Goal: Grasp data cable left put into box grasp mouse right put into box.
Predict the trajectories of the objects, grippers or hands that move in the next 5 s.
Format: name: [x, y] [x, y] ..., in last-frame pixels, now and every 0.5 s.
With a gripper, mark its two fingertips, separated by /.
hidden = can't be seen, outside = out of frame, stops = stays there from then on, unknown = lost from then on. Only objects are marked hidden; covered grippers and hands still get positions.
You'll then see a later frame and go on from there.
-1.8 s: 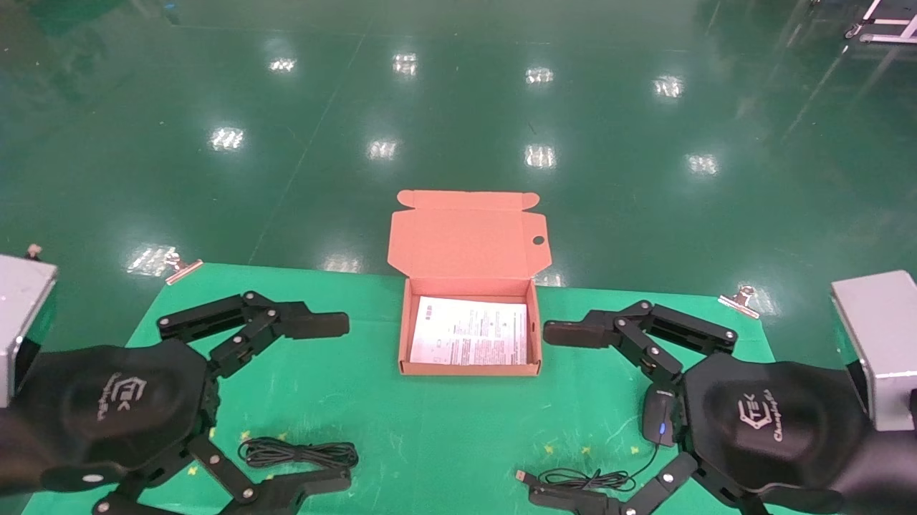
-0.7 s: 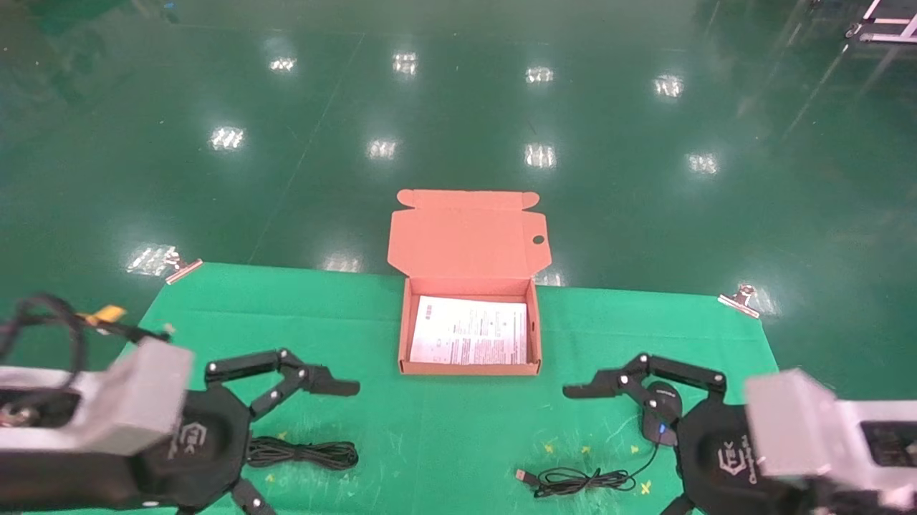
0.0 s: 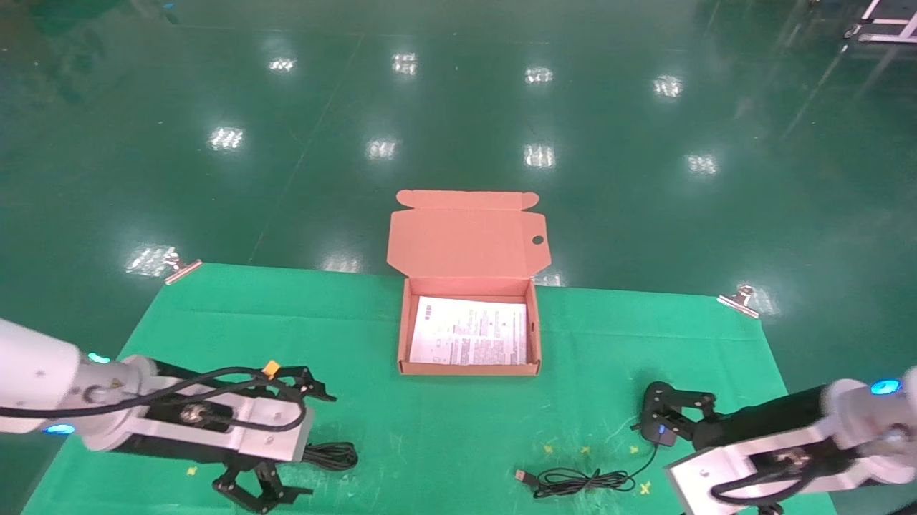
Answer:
bundled black data cable: [298, 454] [298, 454] [298, 454] [298, 454] [298, 454] [300, 450] [301, 446] [302, 429] [300, 358] [298, 288] [334, 184]
black wired mouse: [661, 413] [661, 413] [661, 413] [661, 413] [661, 413] [661, 413] [661, 413] [657, 406] [637, 371] [618, 336] [527, 216]
robot's left gripper: [309, 499]/[331, 425] [293, 490]/[313, 427] [297, 501]/[303, 441] [292, 487]/[297, 431] [290, 479]/[293, 426] [294, 472]/[296, 433] [297, 461]/[298, 445] [298, 457]/[298, 449] [294, 416]/[294, 409] [302, 305]/[302, 298] [337, 197]/[336, 190]
robot's right gripper: outside/[637, 446] [669, 514]/[639, 447] outside/[610, 455] [611, 513]/[593, 452] [608, 508]/[592, 451] [603, 500]/[591, 458] [598, 488]/[593, 470] [596, 481]/[594, 476] [609, 431]/[608, 427] [622, 273]/[622, 269] [546, 113]/[547, 109]

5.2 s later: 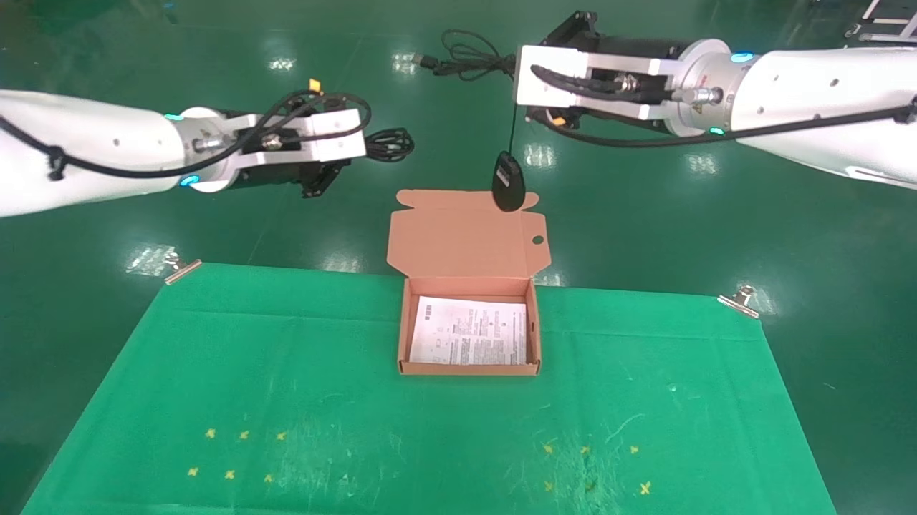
bundled black data cable: [344, 147] [325, 154] [273, 185] [247, 195] [248, 195] [248, 195] [335, 225] [413, 262] [477, 308] [470, 312] [468, 312]
black wired mouse: [507, 182] [477, 200] [461, 255] [442, 303] [452, 329] [440, 329] [444, 332] [446, 334] [444, 335] stops
robot's left gripper: [342, 172]/[341, 165] [324, 170]/[323, 163] [267, 200]/[266, 193] [244, 208]/[243, 201] [244, 208]/[242, 201] [246, 210]/[244, 203] [303, 227]/[302, 220] [419, 268]/[419, 262] [458, 307]/[458, 300] [457, 316]/[458, 309] [451, 287]/[452, 271]
robot's right gripper: [521, 86]/[521, 81] [490, 95]/[490, 90] [464, 168]/[465, 165] [460, 239]/[460, 236] [476, 282]/[476, 279] [471, 287]/[472, 283] [499, 263]/[501, 251] [559, 232]/[566, 196] [589, 236]/[600, 179] [592, 239]/[604, 176] [597, 220]/[610, 156]

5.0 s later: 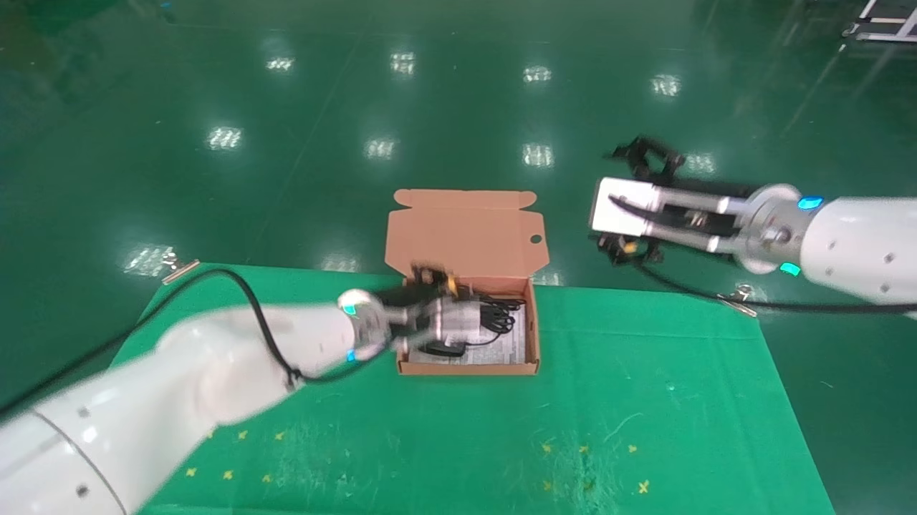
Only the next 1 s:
robot's left gripper: [451, 287]/[452, 271] [430, 243]/[425, 206] [419, 308]/[402, 260]
robot's right gripper: [597, 220]/[610, 156] [607, 205]/[620, 139] [579, 288]/[595, 224]

